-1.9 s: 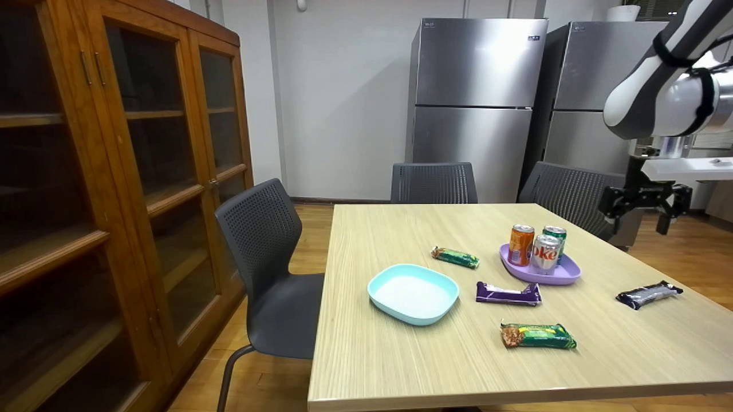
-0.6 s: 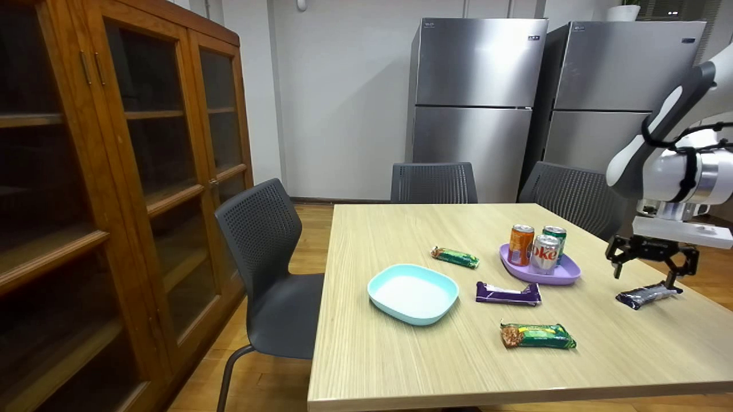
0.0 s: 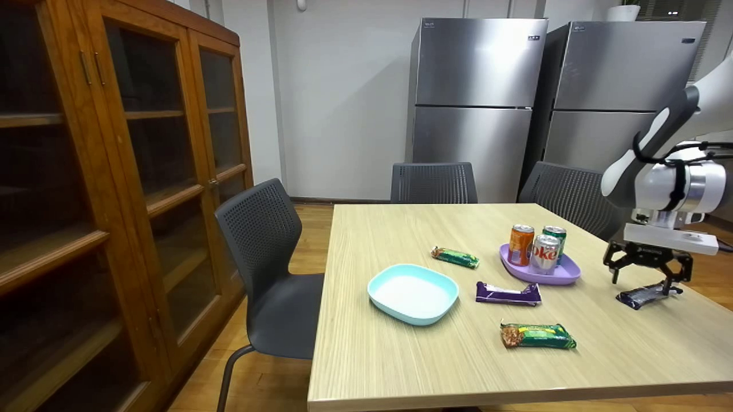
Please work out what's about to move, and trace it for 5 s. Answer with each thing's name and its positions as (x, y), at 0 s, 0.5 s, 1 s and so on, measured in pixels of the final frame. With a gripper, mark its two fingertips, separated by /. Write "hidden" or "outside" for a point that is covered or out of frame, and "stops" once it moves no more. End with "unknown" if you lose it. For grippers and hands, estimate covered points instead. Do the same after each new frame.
black and silver snack bar: (648, 294) (647, 294) (645, 293) (642, 292) (644, 289) (653, 289) (646, 300) (612, 314) (562, 313) (507, 308) (455, 303)
gripper: (664, 293)/(617, 284) (668, 295)/(620, 286) (668, 297)/(624, 287) (649, 296)/(632, 292) (647, 293)/(635, 290) (660, 290)/(646, 287) (647, 301)/(632, 298) (612, 312)/(598, 311) (559, 309)/(546, 310) (501, 301)/(490, 304) (448, 296)/(439, 298)

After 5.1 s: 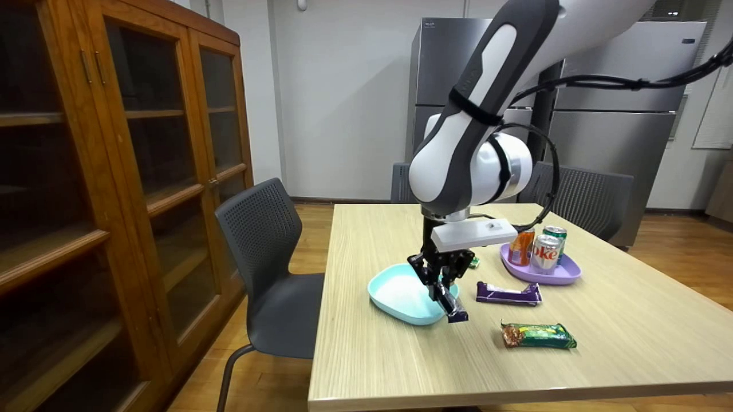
black and silver snack bar: (448, 302) (423, 300) (412, 293) stops
gripper: (443, 295)/(433, 298) (419, 295)/(410, 298) (409, 288)/(400, 290) (409, 287)/(399, 290) (418, 277)/(391, 285) (421, 273)/(388, 282) (467, 255)/(435, 265) (512, 242)/(480, 252) (511, 244)/(479, 253) (514, 241)/(485, 252) (515, 246)/(496, 260)

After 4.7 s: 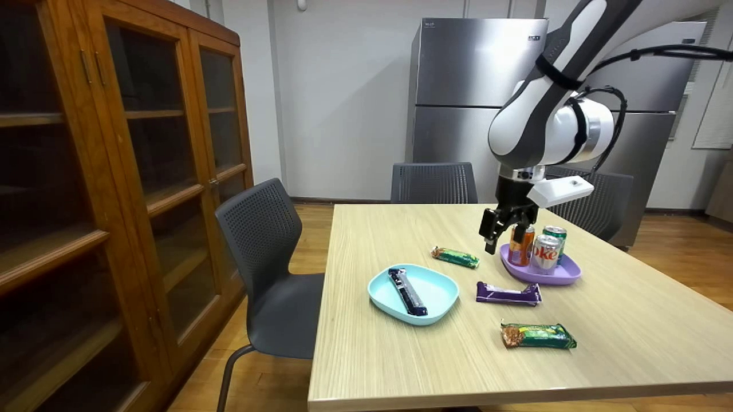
purple snack bar: (508, 295) (508, 295) (508, 295) (508, 295) (508, 295) (508, 295) (507, 291) (498, 272) (478, 255) (456, 255) (439, 267)
gripper: (515, 241)/(491, 253) (510, 253)/(496, 268) (504, 266)/(498, 285) (503, 274)/(502, 295) (506, 279)/(507, 301) (507, 284)/(509, 304) (506, 290)/(506, 297) (497, 273)/(496, 277) (478, 250)/(477, 254) (453, 254)/(450, 257) (434, 265)/(429, 268)

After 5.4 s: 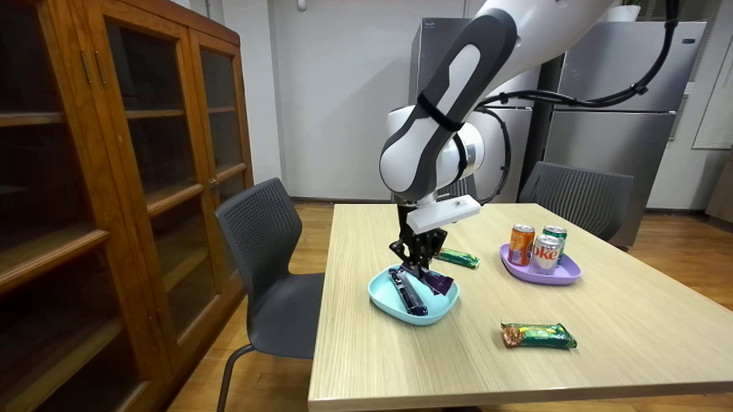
gripper: (424, 274)/(419, 276) (420, 276)/(415, 278) (426, 271)/(408, 277) (433, 235)/(404, 248) (449, 219)/(430, 235) (466, 216)/(453, 231) (464, 222)/(454, 237) (458, 229)/(448, 245) (455, 235)/(445, 251) (455, 240)/(445, 255) (456, 243)/(446, 258)

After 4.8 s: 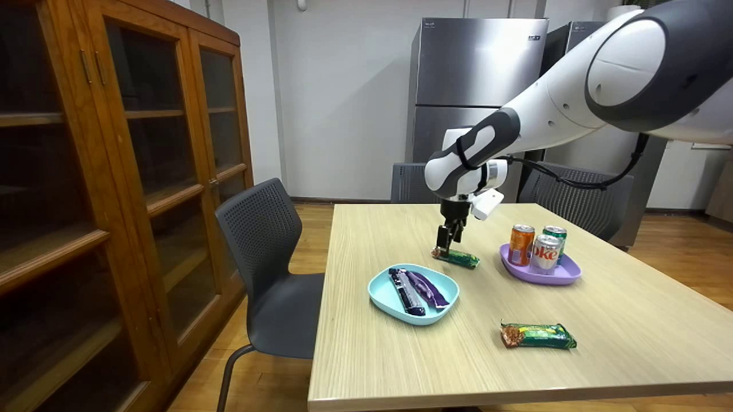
green granola bar: (456, 257) (456, 257) (455, 251) (448, 232) (431, 221) (415, 224) (412, 242) (415, 262) (413, 272) (409, 280) (405, 287)
gripper: (456, 242)/(446, 257) (455, 248)/(447, 261) (452, 251)/(448, 257) (447, 229)/(443, 234) (430, 216)/(424, 221) (412, 220)/(404, 225) (411, 239)/(400, 244) (416, 258)/(404, 263) (412, 268)/(399, 274) (409, 274)/(394, 278) (407, 283)/(393, 287)

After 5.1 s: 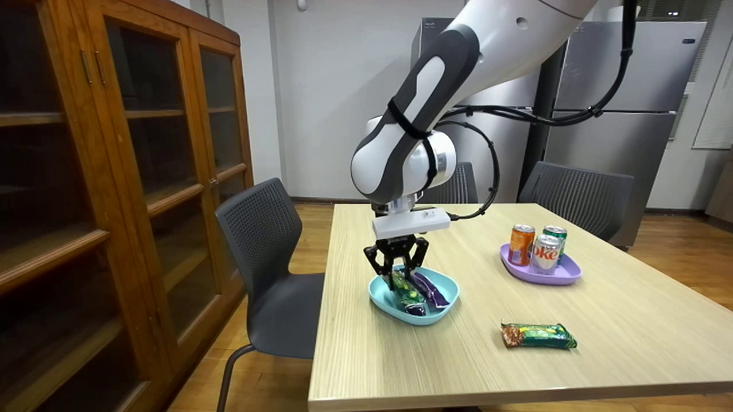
gripper: (407, 284)/(392, 288) (413, 276)/(384, 282) (420, 257)/(385, 265) (440, 241)/(410, 252) (487, 246)/(471, 262) (514, 264)/(510, 282) (522, 274)/(526, 294) (522, 278)/(525, 298) (522, 290)/(533, 312) (530, 311)/(550, 336) (530, 321)/(555, 348)

